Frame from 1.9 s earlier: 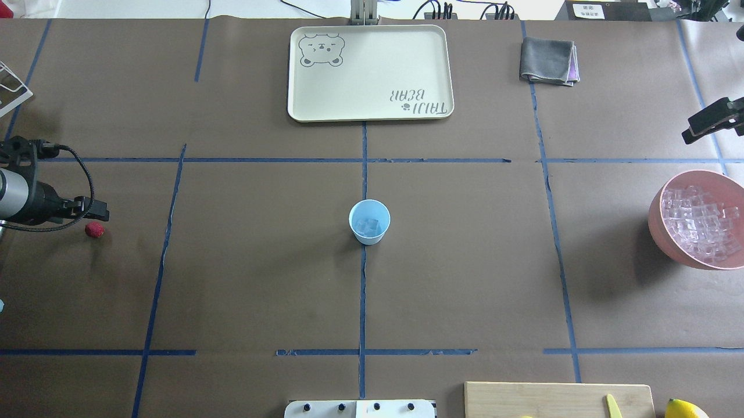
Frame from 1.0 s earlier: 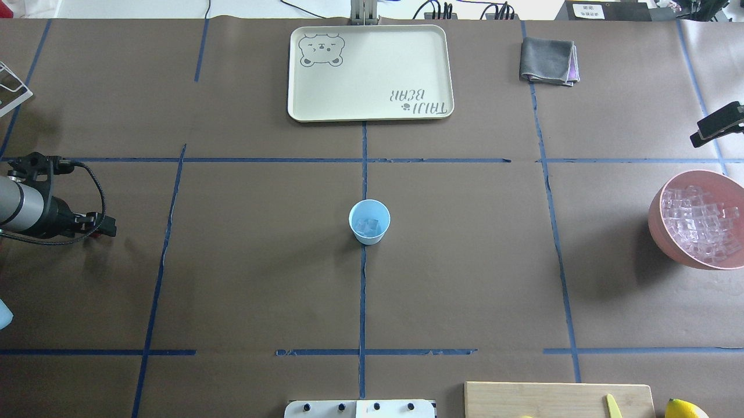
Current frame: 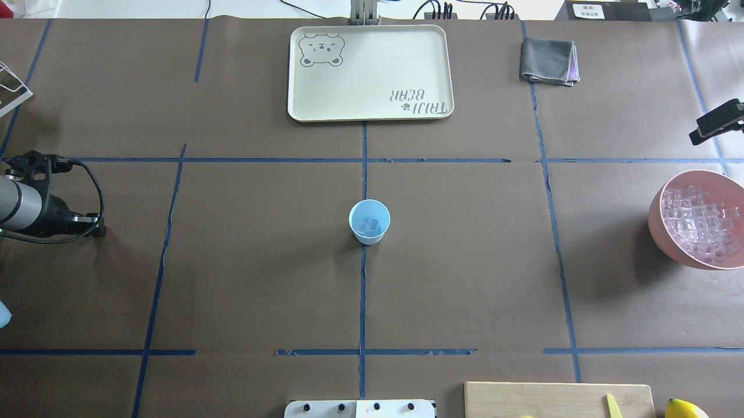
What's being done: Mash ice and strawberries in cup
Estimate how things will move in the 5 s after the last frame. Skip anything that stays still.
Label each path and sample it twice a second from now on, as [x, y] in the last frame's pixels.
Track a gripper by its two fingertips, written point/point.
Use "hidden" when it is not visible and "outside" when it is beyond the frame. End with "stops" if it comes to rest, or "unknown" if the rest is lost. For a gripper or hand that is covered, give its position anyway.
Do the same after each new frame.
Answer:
red strawberry: hidden hidden hidden hidden [248, 189] [341, 206] [369, 206] [368, 209] [370, 218] stops
robot's left gripper: [91, 232]/[105, 231] [91, 230]/[105, 230] [94, 226]/[108, 226] [130, 204]/[145, 202] [246, 187]/[262, 183] [343, 214]/[358, 209] [364, 210]/[378, 205] [363, 210]/[377, 206] [358, 212]/[381, 204] [342, 210]/[387, 196] [293, 181]/[337, 168]
robot's right gripper: [692, 140]/[740, 134] [692, 140]/[740, 133] [692, 141]/[740, 135] [708, 140]/outside outside outside outside outside outside outside outside

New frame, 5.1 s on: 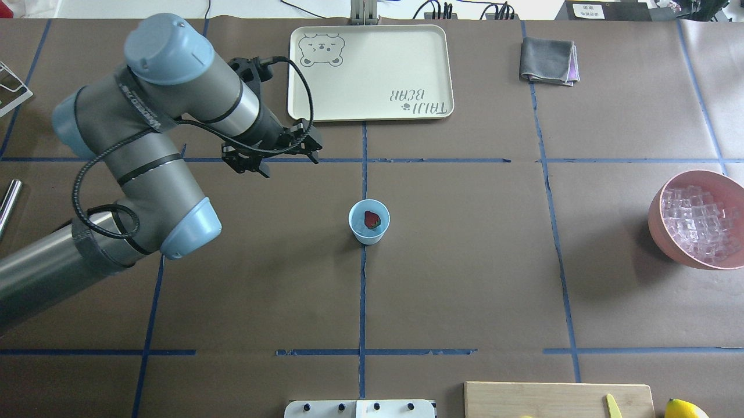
steel muddler with black tip: [3, 222] [3, 222] [3, 222] [3, 222] [3, 222] [3, 222] [3, 222] [4, 222] [5, 224] [8, 221] [37, 179]
robot's left gripper: [266, 172]/[310, 159] [160, 146]/[203, 140] [33, 138]/[78, 141] outside/[6, 172] outside outside/[16, 196] outside/[23, 201] outside/[28, 203] outside/[24, 206] [12, 206]/[25, 206] [42, 166]/[54, 167]

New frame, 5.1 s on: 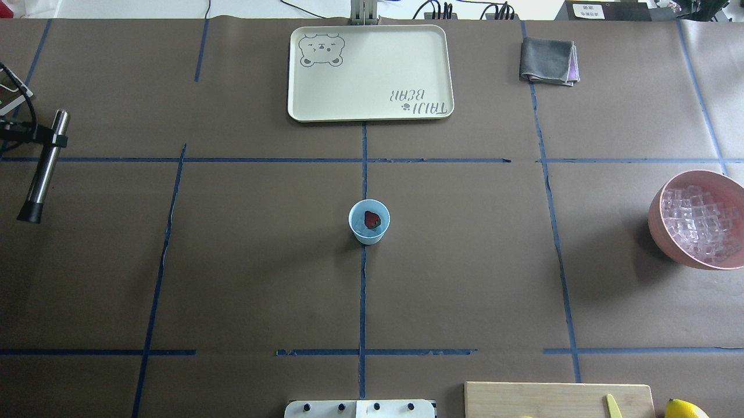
steel muddler with black tip: [45, 166] [137, 126] [216, 102] [273, 113] [301, 134] [317, 149] [337, 154] [356, 159] [367, 175] [371, 189] [373, 190]
robot's left gripper: [54, 139]/[65, 141] [108, 66]/[122, 69] [226, 72]/[241, 75] [278, 82]/[293, 85] [292, 111]/[308, 116] [317, 115]/[334, 122] [342, 122]/[358, 128] [353, 131]/[368, 137] [361, 148]/[376, 153] [367, 163]/[381, 169] [368, 164]/[382, 170]

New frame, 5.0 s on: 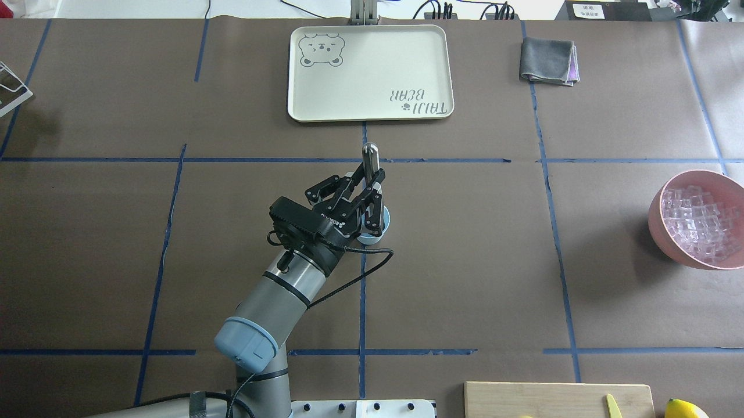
steel muddler with black tip: [373, 190] [368, 193] [367, 193] [368, 188] [364, 158] [331, 121] [256, 87] [182, 112] [123, 158] [59, 189] [15, 206]
robot's left gripper: [368, 164]/[382, 170] [364, 167]/[377, 173] [362, 169]/[376, 175] [364, 164]/[378, 170] [361, 137]/[376, 143] [334, 85]/[349, 90] [244, 52]/[255, 53] [178, 83]/[188, 80] [113, 140]/[123, 134] [59, 168]/[70, 165] [21, 182]/[34, 182]

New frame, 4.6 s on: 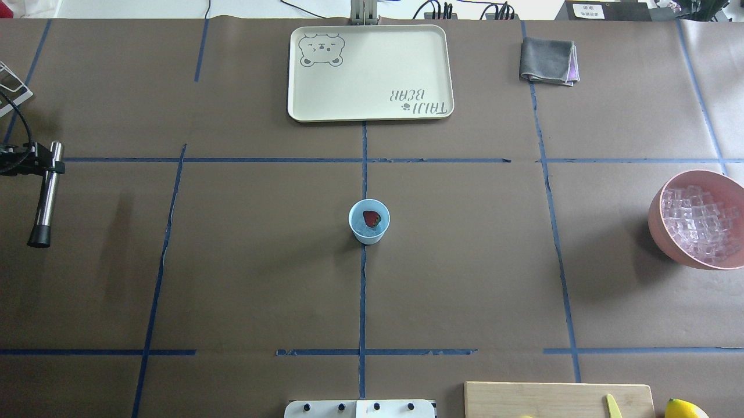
steel muddler with black tip: [48, 195] [12, 207] [2, 210] [5, 216] [8, 222] stops
robot's left gripper: [52, 172]/[63, 169] [16, 185]/[28, 184] [2, 195]/[15, 195] outside/[9, 197] outside/[13, 196] outside/[20, 196] outside outside outside outside outside

